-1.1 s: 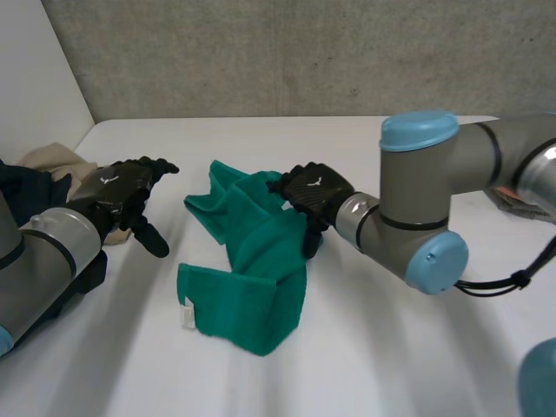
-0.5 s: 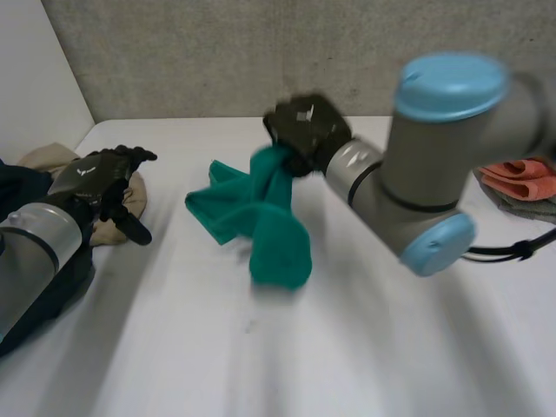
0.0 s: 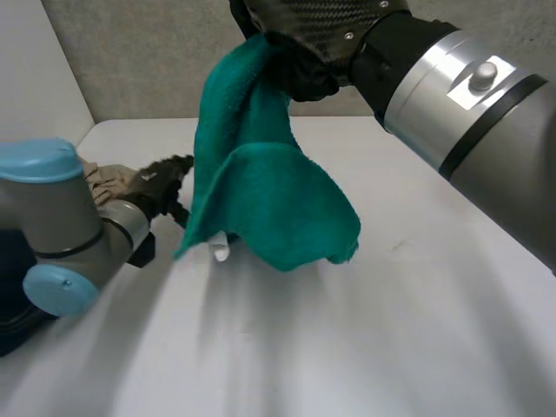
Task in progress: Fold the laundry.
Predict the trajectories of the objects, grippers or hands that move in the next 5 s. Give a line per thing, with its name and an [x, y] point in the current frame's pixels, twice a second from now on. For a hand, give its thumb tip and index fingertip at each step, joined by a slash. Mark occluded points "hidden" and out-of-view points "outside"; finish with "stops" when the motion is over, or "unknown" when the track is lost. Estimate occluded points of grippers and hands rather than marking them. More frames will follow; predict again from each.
green towel: [263, 171] [276, 164] [288, 156] [294, 135] [291, 91] [308, 196] [316, 208] [301, 190] [306, 196] [315, 208] [325, 220]
left robot hand: [196, 231]/[200, 164] [198, 232]/[198, 182] [199, 232]/[196, 200] [180, 177]/[177, 156] [129, 36]/[129, 19] [179, 207]/[182, 195] [169, 185]/[171, 173] [171, 151]/[175, 136] [169, 167]/[172, 151] [165, 195]/[169, 178] [162, 223]/[165, 206]
right robot hand: [269, 70]/[257, 43] [300, 43]/[287, 26] [331, 16]/[317, 10] [375, 7]/[362, 2] [438, 26]/[430, 7] [420, 191]/[409, 172] [463, 184]/[448, 109] [428, 171]/[421, 146] [431, 181]/[425, 152] [442, 196]/[437, 149] [454, 211]/[448, 146]

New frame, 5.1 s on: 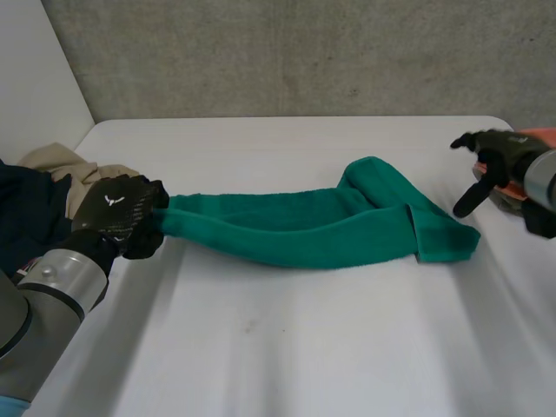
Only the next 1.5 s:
green towel: [327, 222] [326, 222] [321, 212] [311, 171]
left robot hand: [162, 228]/[164, 211] [158, 226]/[161, 209] [141, 209]/[143, 190] [106, 150]/[108, 126]
right robot hand: [456, 214]/[451, 146] [417, 233]/[425, 189] [459, 202]/[463, 184] [530, 137]/[521, 119]

